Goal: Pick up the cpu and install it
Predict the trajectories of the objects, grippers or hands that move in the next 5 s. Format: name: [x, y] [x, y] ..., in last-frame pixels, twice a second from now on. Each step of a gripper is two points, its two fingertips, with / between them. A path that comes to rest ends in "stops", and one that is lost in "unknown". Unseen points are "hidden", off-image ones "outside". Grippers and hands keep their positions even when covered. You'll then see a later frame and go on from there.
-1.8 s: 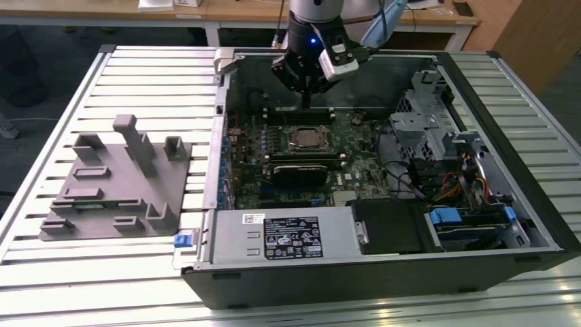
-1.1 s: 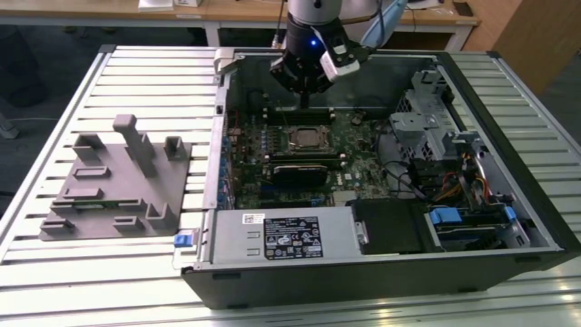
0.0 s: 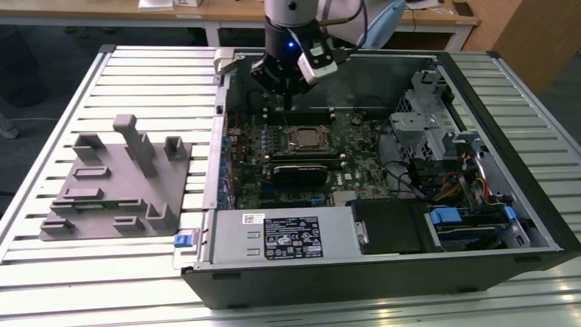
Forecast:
metal CPU socket lever: [284, 115] [284, 115] [284, 115] [284, 115] [284, 115] [284, 115] [284, 115] [287, 115] [293, 116] [300, 117] [300, 117]
gripper: [287, 111]/[287, 111] [281, 112]/[281, 112] [277, 112]/[277, 112] [275, 113]/[275, 113] [275, 112]/[274, 112] [275, 109]/[274, 109] [276, 109]/[276, 109] [282, 108]/[282, 108] [289, 108]/[289, 108] stops

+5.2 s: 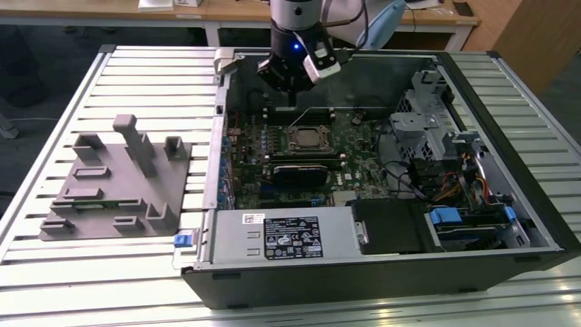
gripper: [292, 106]/[292, 106] [292, 107]/[292, 107] [294, 109]/[294, 109] [296, 109]/[296, 109] [297, 111]/[297, 111] [299, 112]/[299, 112] [302, 112]/[302, 112] [304, 113]/[304, 113] [306, 114]/[306, 114] stops

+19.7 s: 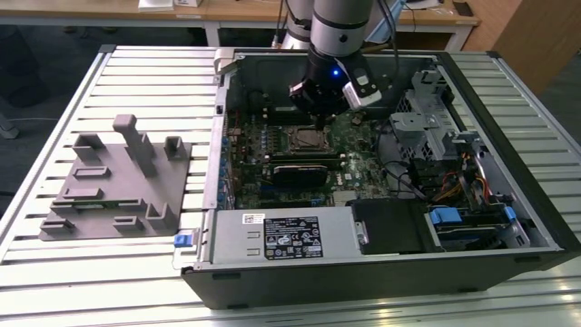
gripper: [319, 130]/[318, 130] [319, 133]/[319, 133] [318, 134]/[318, 134] [319, 139]/[319, 139] [316, 142]/[316, 142] [310, 144]/[309, 144] [306, 145]/[306, 145] [304, 147]/[304, 147] [303, 150]/[302, 150] [300, 153]/[300, 153] [298, 155]/[297, 155]

